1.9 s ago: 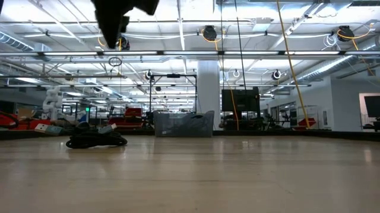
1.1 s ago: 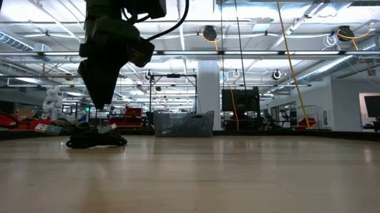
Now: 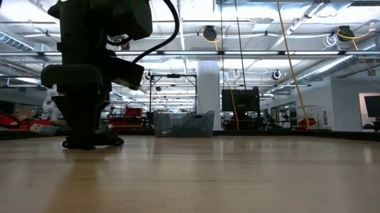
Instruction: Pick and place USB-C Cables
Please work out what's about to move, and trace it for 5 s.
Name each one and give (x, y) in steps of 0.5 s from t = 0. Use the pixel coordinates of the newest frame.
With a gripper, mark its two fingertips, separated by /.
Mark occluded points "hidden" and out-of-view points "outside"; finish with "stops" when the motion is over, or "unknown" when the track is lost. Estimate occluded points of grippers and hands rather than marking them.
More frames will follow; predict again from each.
black coiled USB cable: (91, 139) (98, 124) (113, 99) (154, 45) (172, 2) hidden hidden hidden hidden (176, 36) (175, 70)
robot's left gripper: (92, 146)/(87, 150) (89, 146)/(88, 146) (112, 106)/(111, 105) (153, 47)/(153, 45) outside outside outside outside outside (179, 32)/(179, 32) (185, 89)/(186, 88)

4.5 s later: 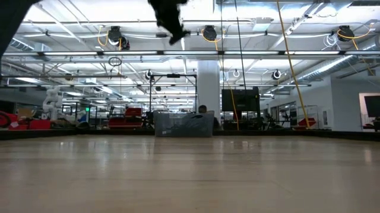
black coiled USB cable: (176, 36) (175, 72) (175, 109) (176, 118) (176, 120) stops
robot's left gripper: (180, 37)/(180, 36) (185, 91)/(186, 91) (180, 114)/(181, 114) (177, 118)/(180, 118) (172, 77)/(176, 74) (163, 11)/(165, 4) outside outside outside outside outside

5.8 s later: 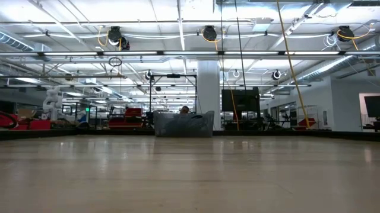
dark bundled USB cable: hidden hidden hidden hidden hidden hidden hidden hidden hidden (341, 96) (292, 62)
robot's right gripper: outside outside outside outside outside outside outside outside outside outside (284, 55)/(285, 56)

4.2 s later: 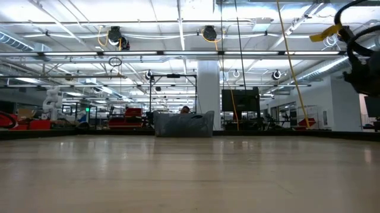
dark bundled USB cable: hidden (341, 96) (260, 39) hidden hidden hidden hidden (194, 63) (192, 75) (191, 93) (193, 106)
robot's right gripper: outside (351, 99)/(353, 100) (263, 37)/(264, 38) outside outside outside outside (193, 37)/(193, 38) (186, 71)/(186, 71) (184, 90)/(185, 90) (190, 107)/(190, 108)

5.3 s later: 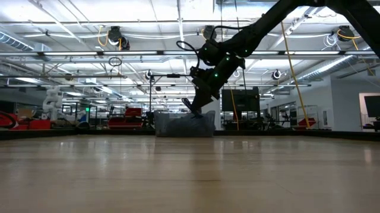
dark bundled USB cable: (194, 111) (193, 114) (193, 117) stops
robot's left gripper: outside outside outside outside outside outside outside outside (132, 6)/(132, 6) (132, 11)/(132, 11) (132, 11)/(132, 11)
robot's right gripper: (192, 113)/(193, 113) (188, 101)/(191, 102) (198, 61)/(201, 65) (216, 15)/(217, 17) outside outside outside (270, 10)/(270, 10) (276, 28)/(276, 28) (285, 32)/(285, 32) (298, 35)/(298, 35)

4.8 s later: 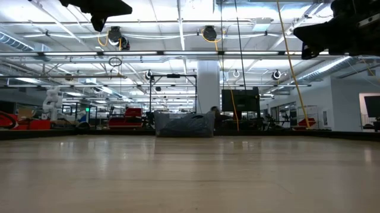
robot's left gripper: (132, 11)/(132, 11) (132, 11)/(132, 11) (131, 8)/(131, 8) (132, 7)/(132, 7) (132, 7)/(132, 7) (118, 23)/(118, 23) (107, 36)/(107, 36) (97, 41)/(97, 41) (87, 37)/(87, 37) (82, 45)/(82, 45) (85, 47)/(83, 46)
robot's right gripper: (293, 33)/(293, 33) (299, 39)/(299, 39) (297, 45)/(297, 45) (299, 61)/(299, 61) (298, 64)/(298, 64) (296, 53)/(296, 53) stops

